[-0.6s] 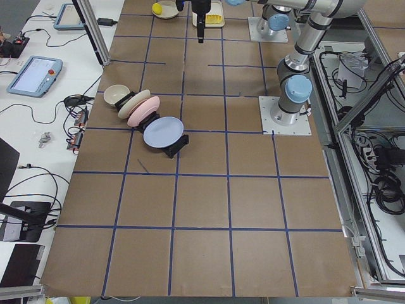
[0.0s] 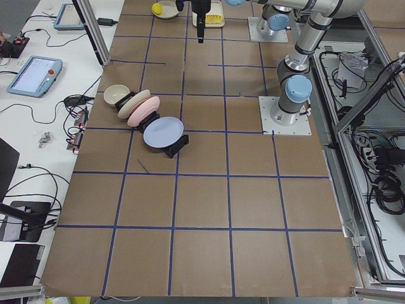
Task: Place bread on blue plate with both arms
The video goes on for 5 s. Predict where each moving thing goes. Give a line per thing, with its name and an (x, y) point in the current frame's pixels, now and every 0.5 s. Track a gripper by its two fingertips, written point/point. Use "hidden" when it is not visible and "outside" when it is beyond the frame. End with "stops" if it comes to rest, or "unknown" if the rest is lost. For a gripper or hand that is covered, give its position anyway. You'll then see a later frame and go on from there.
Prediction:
blue plate: (163, 132) (163, 132) (163, 132) (163, 132) (163, 132) (163, 132) (163, 132) (163, 130) (167, 123) (175, 112) (184, 100)
yellow bread loaf: (211, 19) (211, 19) (211, 19) (211, 19) (211, 19) (211, 19) (211, 18) (210, 13) (208, 8) (206, 5) (204, 1)
left gripper: (201, 43)/(201, 40) (194, 65)/(194, 61) (188, 87)/(188, 83) (182, 109)/(181, 104) (168, 135)/(168, 130) (154, 160)/(156, 154) (152, 157)/(154, 154) (149, 155)/(151, 152) (152, 146)/(153, 144) (159, 132)/(160, 129) (166, 118)/(167, 115)
right gripper: outside outside outside (203, 11)/(203, 8) (206, 16)/(206, 13) (209, 21)/(209, 17) (209, 19)/(209, 16) (209, 15)/(209, 12) outside outside outside

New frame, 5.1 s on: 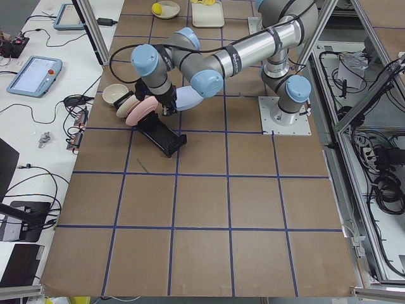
blue plate: (185, 98) (183, 77) (182, 57) (182, 59) stops
yellow bread loaf: (204, 1) (204, 3) (204, 4) hidden hidden hidden (182, 56) (182, 57) (182, 59) (182, 61) (182, 62)
left gripper: (168, 115)/(169, 112) (169, 92)/(170, 89) (171, 70)/(171, 67) (171, 72)/(171, 69) (171, 74)/(171, 70) (179, 62)/(179, 58) (189, 47)/(189, 43) (194, 44)/(194, 41) (197, 43)/(197, 40) stops
right gripper: outside outside (202, 7)/(202, 4) (197, 15)/(197, 12) (192, 24)/(192, 20) (187, 39)/(187, 36) (181, 56)/(182, 53) (182, 59)/(182, 55) (181, 56)/(181, 52) (177, 39)/(177, 35) (173, 23)/(173, 19)

